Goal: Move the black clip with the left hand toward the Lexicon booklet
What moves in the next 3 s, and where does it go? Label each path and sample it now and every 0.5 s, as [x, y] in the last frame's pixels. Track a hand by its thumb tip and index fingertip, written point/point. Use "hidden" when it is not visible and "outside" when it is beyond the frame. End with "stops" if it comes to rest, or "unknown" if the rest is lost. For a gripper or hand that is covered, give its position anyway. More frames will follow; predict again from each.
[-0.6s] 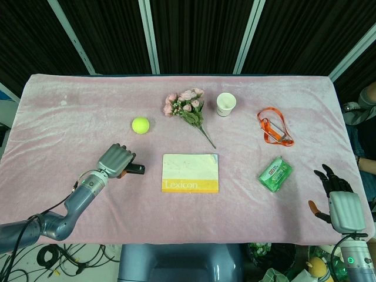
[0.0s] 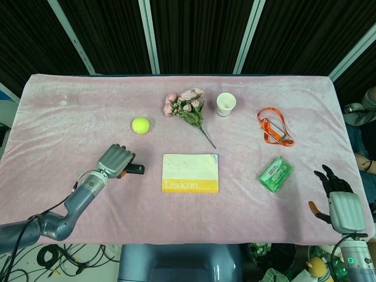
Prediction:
black stapler-like clip: [132, 168] [132, 168] [133, 167] [156, 159] [183, 166] [191, 171] [189, 173]
left robot hand: [125, 172]/[133, 159] [125, 172]/[133, 159] [126, 170]/[134, 157] [149, 163]/[156, 149] [176, 169]/[183, 156] [184, 172]/[194, 157] [183, 174]/[195, 147]

